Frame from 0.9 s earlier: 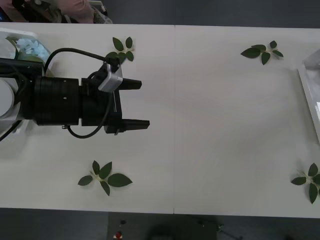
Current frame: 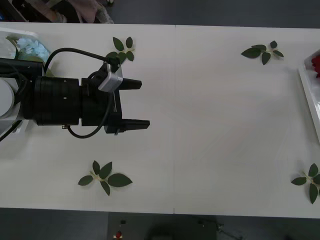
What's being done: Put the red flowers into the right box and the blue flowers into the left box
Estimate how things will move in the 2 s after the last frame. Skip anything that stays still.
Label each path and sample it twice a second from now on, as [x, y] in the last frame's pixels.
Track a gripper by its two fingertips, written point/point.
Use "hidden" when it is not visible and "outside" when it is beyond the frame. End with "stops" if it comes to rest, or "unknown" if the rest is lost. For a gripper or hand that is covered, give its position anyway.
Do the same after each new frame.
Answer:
robot's right gripper: outside [271, 80]/[287, 65] [234, 110]/[235, 85] [214, 105]/[217, 80] [213, 107]/[218, 79]

